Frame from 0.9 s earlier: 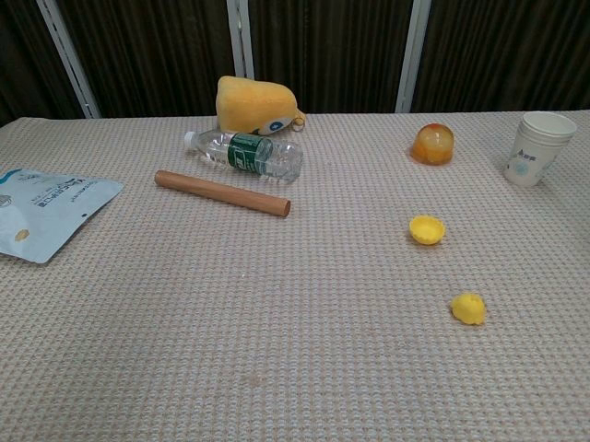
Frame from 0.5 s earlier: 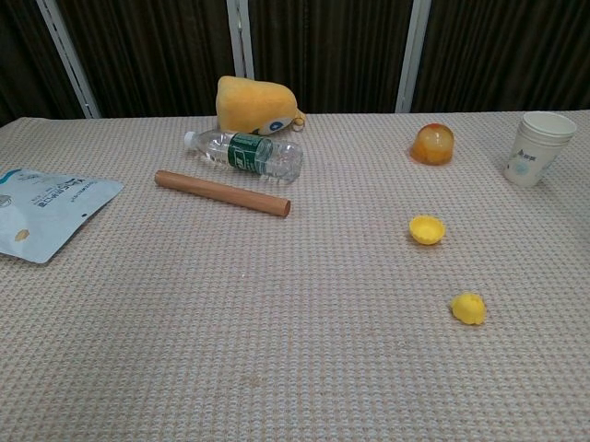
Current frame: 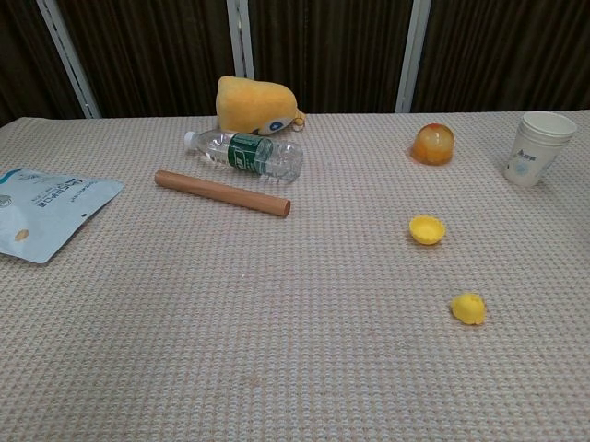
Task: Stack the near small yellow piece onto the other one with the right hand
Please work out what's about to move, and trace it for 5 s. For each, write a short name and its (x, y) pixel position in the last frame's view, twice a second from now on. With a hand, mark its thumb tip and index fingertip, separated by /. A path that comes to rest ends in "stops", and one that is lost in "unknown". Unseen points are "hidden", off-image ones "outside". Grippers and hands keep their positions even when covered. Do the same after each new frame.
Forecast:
small yellow domed piece: (468, 308) (468, 308) (468, 308) (468, 308) (468, 308) (468, 308) (472, 310) (473, 308) (443, 266) (399, 232) (387, 219)
right robot hand: outside outside (560, 308)/(515, 197) (514, 331)/(474, 227) (482, 342)/(454, 265) (470, 338)/(451, 288) (473, 335)/(460, 293) (474, 330)/(464, 293) (445, 287)/(434, 252) (402, 252)/(391, 220) (389, 238)/(379, 207)

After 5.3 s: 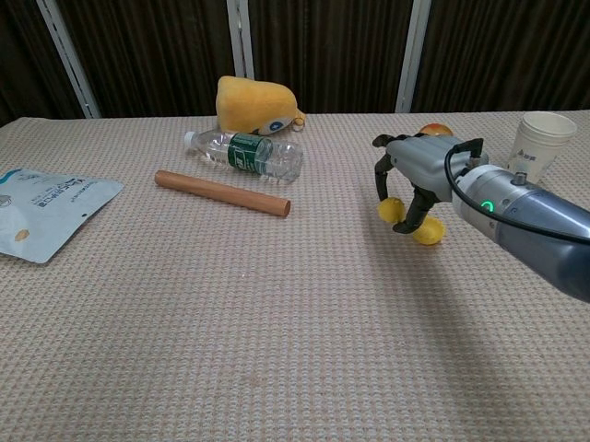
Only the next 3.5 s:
small yellow domed piece: (392, 211) (413, 215) (416, 220) (416, 222) (419, 222) (422, 221) (425, 225) (427, 228)
right robot hand: (394, 228)/(383, 199) (414, 232)/(405, 203) (418, 237)/(407, 208) (418, 239)/(408, 211) (422, 237)/(411, 210) (428, 232)/(417, 206) (440, 230)/(425, 201) (451, 230)/(431, 195)

